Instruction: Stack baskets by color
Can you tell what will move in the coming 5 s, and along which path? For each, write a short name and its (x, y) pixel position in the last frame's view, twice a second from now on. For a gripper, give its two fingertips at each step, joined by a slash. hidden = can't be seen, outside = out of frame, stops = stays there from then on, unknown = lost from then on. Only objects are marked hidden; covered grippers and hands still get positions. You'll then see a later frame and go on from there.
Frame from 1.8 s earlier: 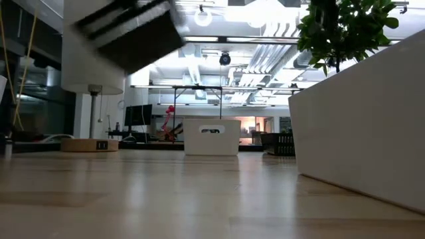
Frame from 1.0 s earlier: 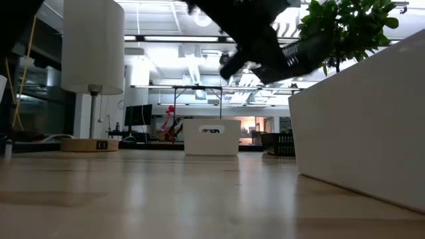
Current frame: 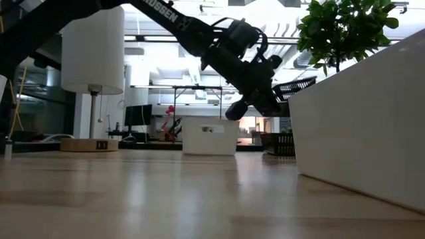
black perforated basket: (293, 97) (285, 112) (278, 126) stops
robot's left gripper: (279, 102)/(279, 102) (279, 96)/(277, 101) (283, 92)/(279, 101) (288, 70)/(286, 79) (260, 32)/(260, 35) outside outside outside outside outside outside
robot's right gripper: outside outside outside outside outside outside (272, 56)/(284, 61) (276, 105)/(288, 103) (283, 115)/(294, 112) (286, 118)/(296, 116) (288, 118)/(292, 117)

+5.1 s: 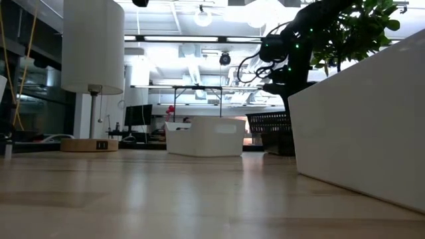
black perforated basket: (274, 127) (272, 127) (281, 126) (290, 124) (296, 123) (291, 124) (286, 125) (283, 125) (285, 122) (287, 119) (284, 125)
robot's right gripper: (288, 118)/(291, 117) (289, 117)/(290, 117) (294, 101)/(294, 101) (285, 99)/(285, 99) (287, 100)/(291, 100) (289, 101)/(301, 101) (290, 113)/(301, 112) (296, 102)/(297, 102) (287, 106)/(288, 106) (302, 111)/(302, 111) (296, 121)/(296, 121)

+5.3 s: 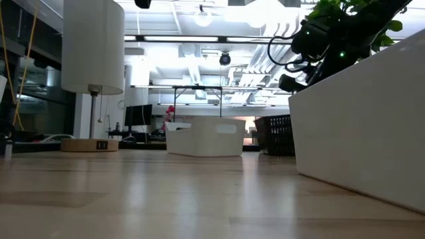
black perforated basket: (282, 130) (282, 141) stops
black perforated basket: hidden hidden hidden hidden hidden hidden hidden (373, 44) (277, 63) (279, 102) (281, 110)
robot's right gripper: (295, 121)/(296, 121) (285, 106)/(300, 112) (327, 72)/(339, 92) outside outside outside outside (372, 79)/(372, 79) (269, 49)/(270, 49) (272, 93)/(272, 93) (271, 103)/(271, 103)

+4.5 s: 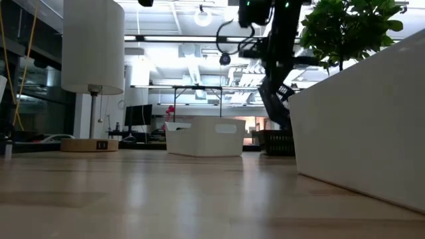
black perforated basket: (280, 104) (281, 111) (282, 118) (282, 139) stops
white plastic basket: (1, 89) (1, 89) (1, 89) (1, 89) (1, 89) (1, 89) (1, 89) (1, 89) (1, 89) (15, 76) (46, 47)
robot's left gripper: outside outside outside outside outside outside outside outside outside outside (37, 34)/(37, 34)
robot's right gripper: (272, 95)/(272, 95) (271, 102)/(271, 102) (274, 106)/(274, 106) (273, 112)/(281, 111) (287, 95)/(296, 94) (303, 68)/(310, 83) (281, 16)/(279, 37) (279, 11)/(276, 32) (279, 12)/(277, 33) (281, 17)/(279, 38) (280, 3)/(278, 29)

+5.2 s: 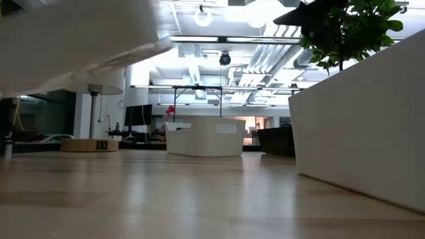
white plastic basket: (78, 40) (150, 72) (202, 95) (200, 101) (203, 112) (205, 118) stops
robot's left gripper: (118, 10)/(118, 10) (194, 36)/(194, 36) (218, 65)/(218, 65) (212, 71)/(212, 71) (217, 69)/(212, 72) (220, 44)/(214, 50) outside outside outside outside outside
robot's right gripper: outside/(276, 21) outside/(273, 19) outside/(271, 23) outside/(271, 23) (272, 0)/(271, 24) (266, 3)/(268, 25) (238, 27)/(245, 41) (219, 70)/(232, 75) (216, 92)/(228, 92) (223, 88)/(223, 88) (216, 71)/(216, 71)

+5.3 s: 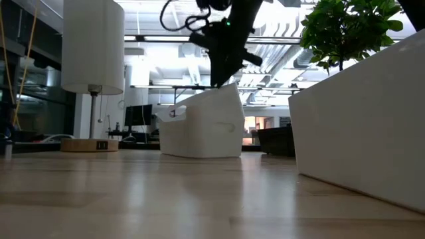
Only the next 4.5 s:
white plastic basket: (201, 137) (208, 137) (209, 137) (209, 137) (209, 137) (207, 137) (207, 137) (208, 137) (209, 137) (211, 138)
white plastic basket: (203, 117) (208, 117) (209, 118) (209, 118) (209, 107) (207, 90) (207, 78) (209, 87) (211, 96) (214, 105)
robot's right gripper: (214, 87)/(218, 88) (209, 94)/(224, 96) (218, 85)/(230, 83) (218, 106)/(229, 104) (223, 102)/(224, 101) (223, 69)/(223, 69) (227, 73)/(227, 73) (228, 93)/(228, 93) (228, 98)/(228, 98) (235, 104)/(235, 104)

